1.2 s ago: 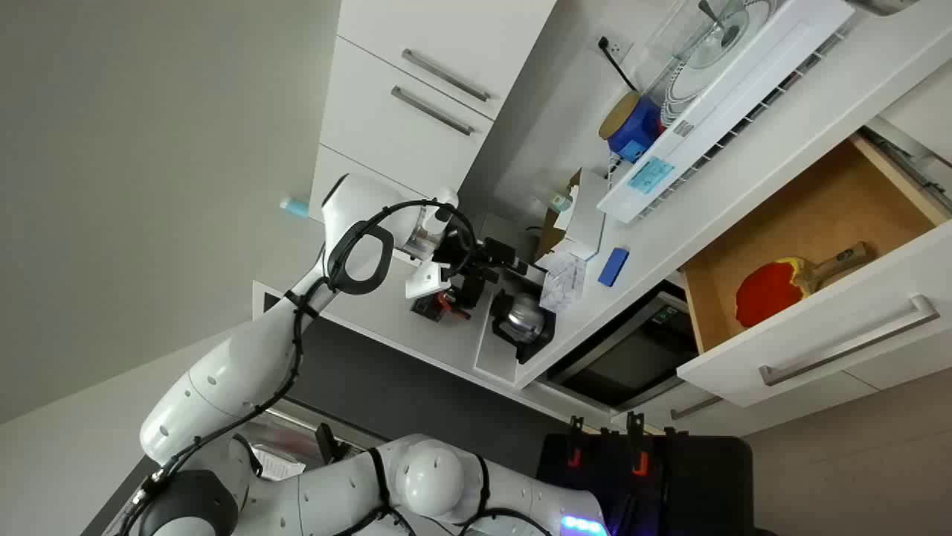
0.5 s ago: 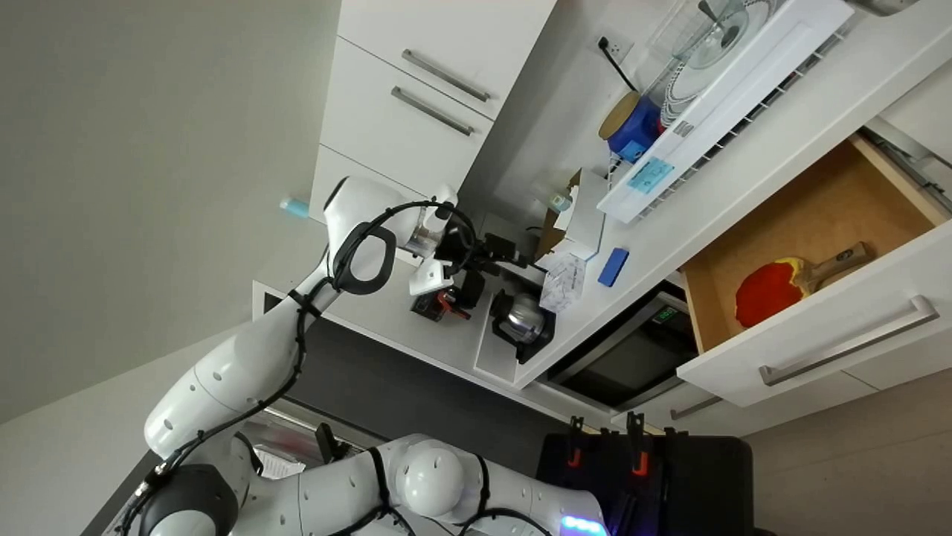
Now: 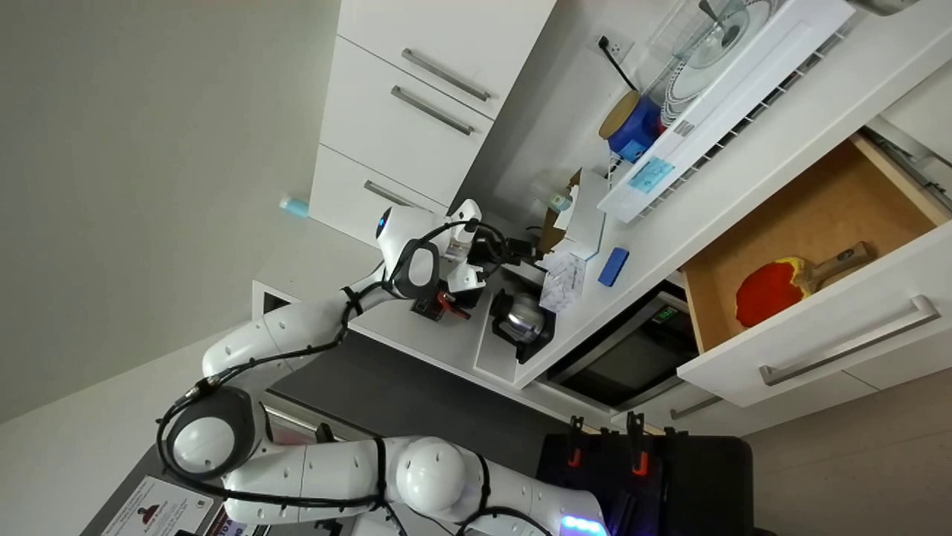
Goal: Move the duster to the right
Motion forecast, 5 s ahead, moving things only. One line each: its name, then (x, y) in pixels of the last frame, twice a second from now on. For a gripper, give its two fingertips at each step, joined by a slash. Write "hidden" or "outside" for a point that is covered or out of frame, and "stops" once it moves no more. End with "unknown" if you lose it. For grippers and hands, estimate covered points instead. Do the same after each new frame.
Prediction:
blue rectangular duster: (613, 266) (613, 266) (613, 266) (613, 266) (613, 266) (613, 266) (612, 266) (612, 266) (624, 251) (651, 220) (673, 212)
gripper: (541, 255)/(520, 261) (549, 255)/(528, 261) (555, 253)/(533, 255) (584, 252)/(566, 251) (604, 258)/(586, 256) (615, 260)/(596, 259) (618, 262)/(599, 263) (619, 264)/(607, 265) (623, 252)/(612, 251) (662, 218)/(650, 213) (680, 207)/(669, 196)

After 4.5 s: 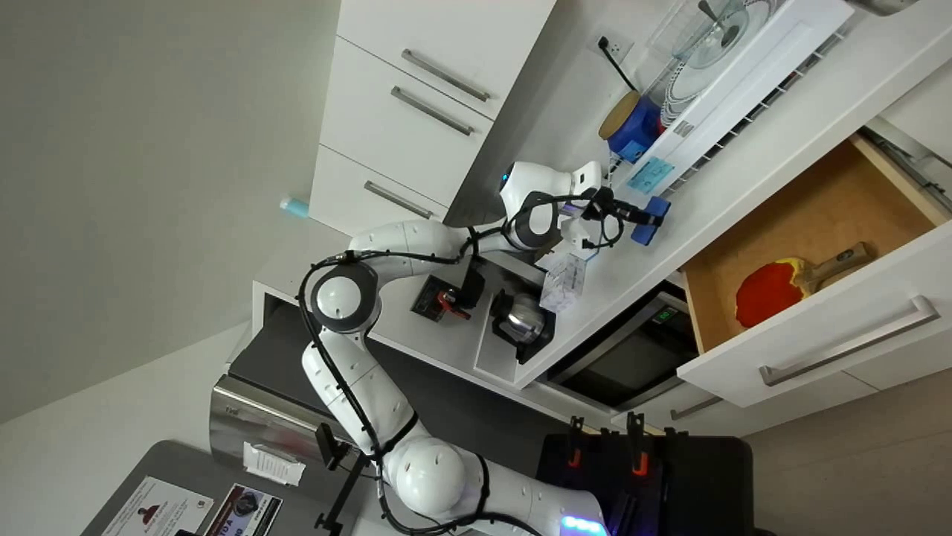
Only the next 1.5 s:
blue rectangular duster: (650, 220) (671, 212) (693, 204) (710, 198)
gripper: (660, 220)/(648, 215) (679, 207)/(668, 196) (690, 205)/(680, 191) (701, 199)/(685, 178)

